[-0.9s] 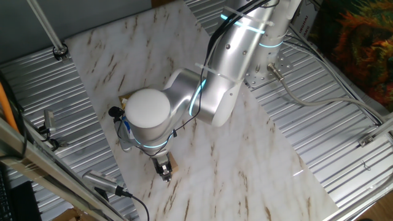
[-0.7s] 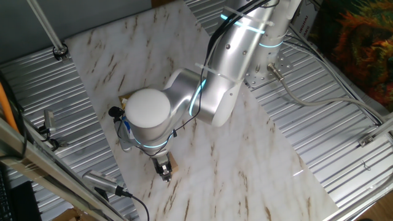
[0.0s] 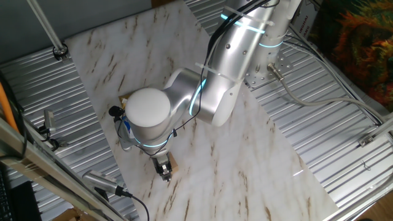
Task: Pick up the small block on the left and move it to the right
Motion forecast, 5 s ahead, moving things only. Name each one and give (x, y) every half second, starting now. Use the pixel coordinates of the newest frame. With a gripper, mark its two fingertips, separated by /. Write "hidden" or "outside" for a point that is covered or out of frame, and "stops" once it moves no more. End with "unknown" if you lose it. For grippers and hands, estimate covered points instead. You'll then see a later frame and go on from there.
gripper: (166, 175)/(160, 161) (166, 175)/(160, 161) (166, 175)/(160, 161) (168, 177)/(159, 158) (168, 179)/(158, 155) (167, 177)/(159, 158) (167, 177)/(159, 158) (167, 177)/(159, 158) (163, 171)/(155, 153) (160, 166)/(156, 156) (158, 161)/(155, 153)

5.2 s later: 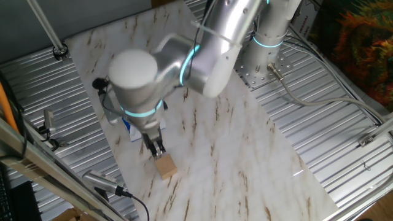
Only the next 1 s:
gripper: (156, 151)/(155, 149) (146, 133)/(146, 133) (136, 115)/(136, 115)

